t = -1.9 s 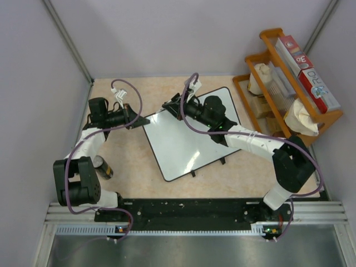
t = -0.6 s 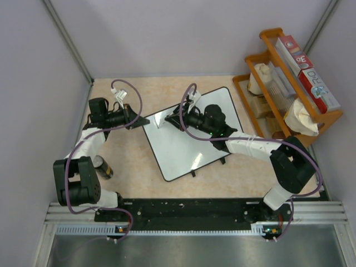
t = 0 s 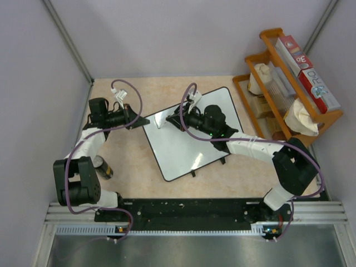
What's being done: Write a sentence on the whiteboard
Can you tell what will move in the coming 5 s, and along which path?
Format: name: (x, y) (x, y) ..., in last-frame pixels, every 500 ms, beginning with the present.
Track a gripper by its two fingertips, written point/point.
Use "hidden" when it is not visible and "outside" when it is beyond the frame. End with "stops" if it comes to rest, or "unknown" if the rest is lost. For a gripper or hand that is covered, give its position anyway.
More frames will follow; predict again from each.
white marker pen: (169, 119) (173, 117) (175, 114) (174, 110) (174, 111) (173, 113) (174, 115) (175, 113) (175, 110) (174, 111) (177, 112)
robot's right gripper: (167, 117)/(168, 117) (170, 116)/(171, 116) (174, 112)/(175, 112) (172, 109)/(172, 109) (172, 110)/(172, 110) (171, 112)/(172, 111) (172, 115)/(173, 114) (175, 113)/(175, 113) (173, 107)/(174, 107) (171, 109)/(172, 109) (176, 109)/(177, 109)

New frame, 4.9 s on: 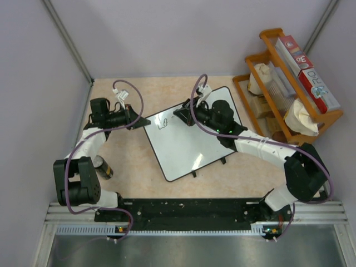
white marker pen: (177, 112) (179, 108) (177, 109) (178, 112) (180, 114) (180, 112) (182, 108) stops
robot's right gripper: (175, 111)/(175, 111) (177, 107)/(177, 107) (175, 107)/(176, 107) (176, 109)/(176, 109) (178, 113)/(179, 113) (179, 111)/(179, 111) (178, 107)/(179, 106) (182, 106)/(183, 106) (180, 109)/(180, 109) (180, 109)/(181, 109) (183, 105)/(184, 105)

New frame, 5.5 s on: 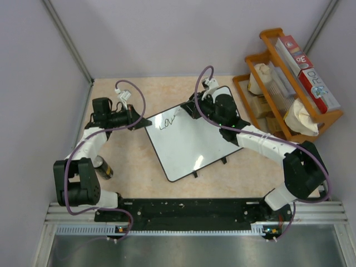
white marker pen: (184, 106) (183, 108) (185, 109) (188, 110) (192, 111) (201, 115) (205, 119) (206, 121) (207, 122) (207, 123) (209, 120)
robot's left gripper: (151, 123)/(151, 123) (151, 123)/(151, 123) (151, 123)/(151, 123) (151, 123)/(151, 123) (152, 122)/(152, 122) (148, 121)/(155, 123) (141, 128)/(154, 132) (151, 143)/(159, 144) (158, 138)/(159, 139) stops
robot's right gripper: (182, 104)/(183, 104) (181, 107)/(182, 106) (183, 110)/(183, 110) (185, 110)/(185, 110) (192, 108)/(192, 108) (200, 113)/(201, 112) (204, 117)/(205, 117) (205, 121)/(205, 121) stops

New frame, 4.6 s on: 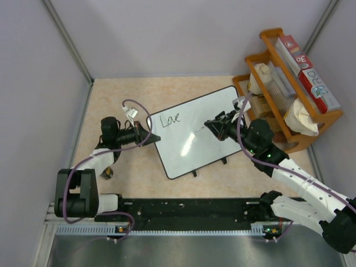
white marker pen: (207, 123) (209, 119) (204, 108) (201, 100) (199, 101) (197, 102) (198, 104) (200, 106) (199, 108) (200, 107) (201, 103)
robot's right gripper: (206, 121)/(207, 121) (207, 117)/(208, 117) (202, 106)/(203, 106) (199, 98)/(199, 98) (196, 99)/(197, 99) (195, 100)/(195, 100) (196, 104)/(196, 104) (198, 105)/(199, 105) (196, 108)/(196, 108) (200, 104)/(200, 103) (200, 101)/(201, 101)

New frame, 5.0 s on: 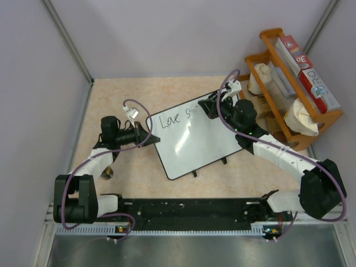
white marker pen: (201, 102) (202, 103) (201, 104) (202, 103) (203, 101) (204, 100) (205, 103) (206, 106) (207, 100) stops
robot's right gripper: (200, 101)/(201, 101) (200, 100)/(201, 100) (200, 102)/(200, 102) (200, 105)/(201, 105) (202, 104)/(202, 104) (203, 98)/(203, 98) (202, 101)/(203, 101) (205, 105)/(205, 105) (206, 99)/(206, 99) (206, 95)/(207, 95) (206, 99)/(206, 98)

